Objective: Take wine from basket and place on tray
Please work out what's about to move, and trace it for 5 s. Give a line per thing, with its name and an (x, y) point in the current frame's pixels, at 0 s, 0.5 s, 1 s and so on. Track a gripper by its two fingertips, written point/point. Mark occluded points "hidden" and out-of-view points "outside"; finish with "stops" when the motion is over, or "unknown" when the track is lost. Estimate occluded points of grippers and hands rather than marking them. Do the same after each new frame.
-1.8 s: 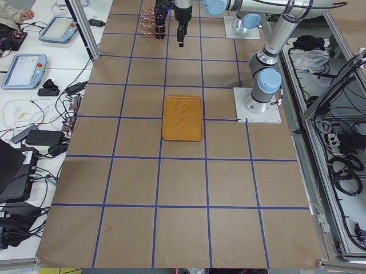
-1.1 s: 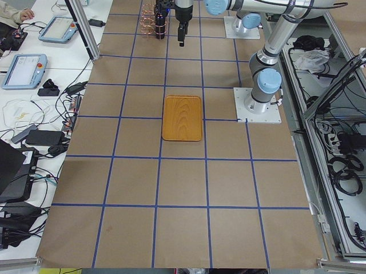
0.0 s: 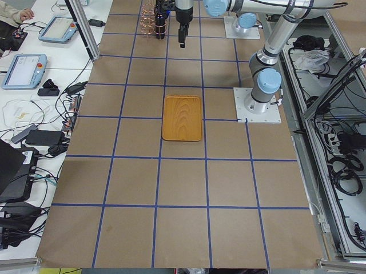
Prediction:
dark wine bottle: (161, 19) (161, 19) (161, 19) (161, 16) (161, 13) (161, 9) hidden hidden hidden hidden hidden
robot's left gripper: (183, 48)/(186, 36) (183, 48)/(186, 37) (183, 49)/(186, 38) (183, 50)/(186, 39) (183, 50)/(186, 39) (183, 50)/(186, 39) (181, 50)/(184, 39) (178, 57)/(182, 45) (179, 68)/(181, 55) (181, 73)/(181, 60) (181, 77)/(181, 63)
robot's right gripper: outside outside (157, 0)/outside outside outside outside outside (184, 12)/(186, 9) (177, 28)/(180, 25) (171, 43)/(174, 40) (170, 49)/(173, 46)

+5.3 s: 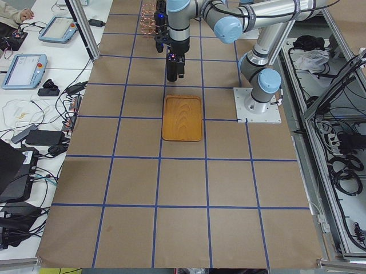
robot's left gripper: (181, 78)/(181, 64) (181, 78)/(181, 64) (181, 78)/(181, 64) (180, 77)/(180, 63) (177, 61)/(177, 49) (174, 48)/(176, 37) (173, 52)/(175, 41) (174, 57)/(176, 47) (175, 58)/(176, 50) stops
robot's right gripper: (170, 49)/(173, 47) (171, 50)/(174, 47) (168, 50)/(176, 44) (165, 32)/(173, 25) (172, 4)/outside outside outside stops

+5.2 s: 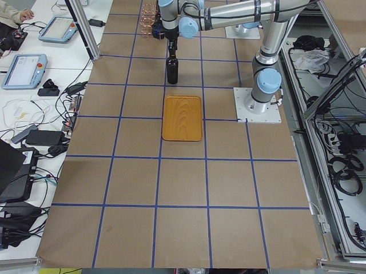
dark wine bottle: (172, 68) (172, 68) (172, 68) (172, 67) (169, 69) (168, 73) (173, 85) (176, 92) (178, 100) (181, 108) (181, 108)
robot's left gripper: (174, 58)/(176, 50) (172, 58)/(174, 47) (173, 58)/(174, 52) (173, 57)/(174, 53) (171, 56)/(172, 52) (169, 62)/(169, 58) (174, 74)/(174, 69) (179, 86)/(180, 82) (182, 96)/(183, 91) stops

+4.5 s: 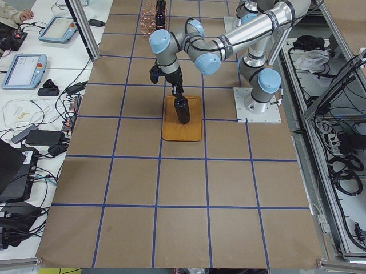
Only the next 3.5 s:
robot's left gripper: (182, 98)/(182, 93) (181, 98)/(182, 93) (181, 98)/(182, 93) (181, 97)/(182, 92) (182, 96)/(183, 86) (179, 80)/(180, 67) (176, 52)/(177, 41) (179, 41)/(182, 30)

